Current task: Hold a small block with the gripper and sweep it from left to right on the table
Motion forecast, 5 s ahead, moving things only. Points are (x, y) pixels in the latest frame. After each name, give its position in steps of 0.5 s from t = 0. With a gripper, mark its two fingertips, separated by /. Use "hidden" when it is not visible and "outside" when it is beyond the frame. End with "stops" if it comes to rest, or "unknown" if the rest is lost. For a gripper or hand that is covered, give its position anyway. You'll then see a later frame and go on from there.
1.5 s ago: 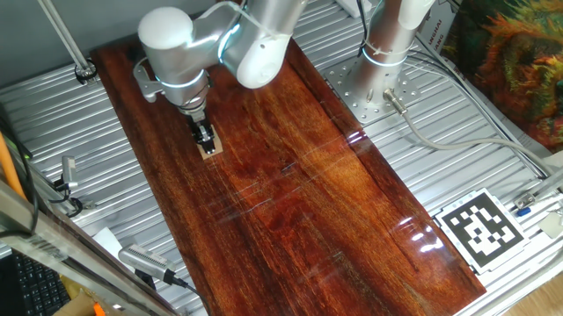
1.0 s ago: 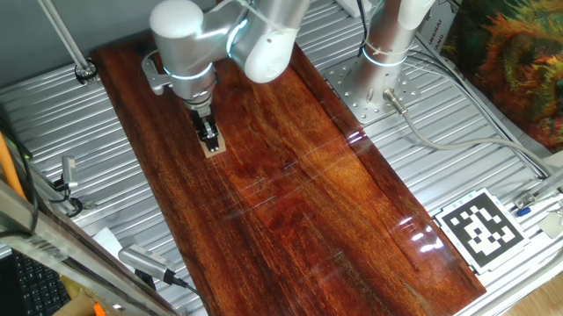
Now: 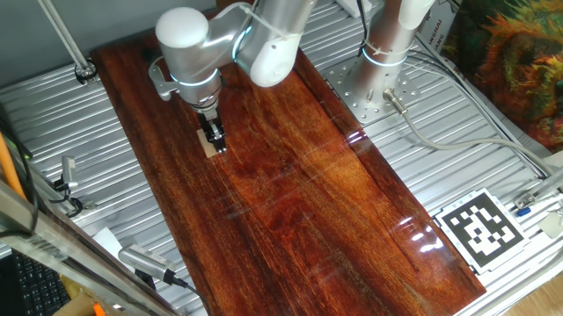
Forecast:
small wooden block: (210, 141) (211, 141) (212, 140) (213, 140) (214, 139) (215, 138) (217, 137) (220, 136) (223, 135) (229, 134) (231, 133)
gripper: (218, 150)/(210, 134) (220, 149)/(212, 133) (224, 148)/(216, 132) (224, 147)/(216, 132) (225, 146)/(217, 131) (226, 146)/(218, 131) (229, 145)/(222, 130) (232, 144)/(224, 130) (235, 143)/(227, 129) (240, 142)/(232, 127) (242, 141)/(234, 127)

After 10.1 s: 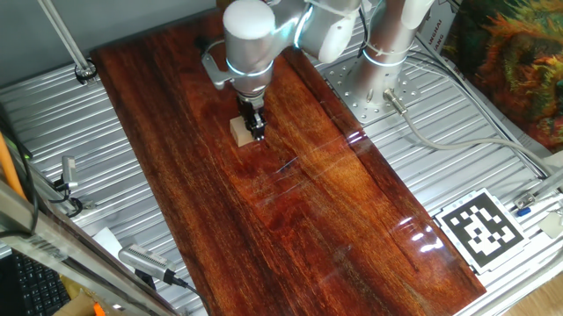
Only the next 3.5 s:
gripper: (254, 138)/(246, 123) (255, 137)/(247, 123) (253, 137)/(245, 123) (238, 141)/(226, 121) (214, 145)/(202, 124) (182, 148)/(171, 125) (171, 147)/(163, 129) (168, 141)/(166, 136)

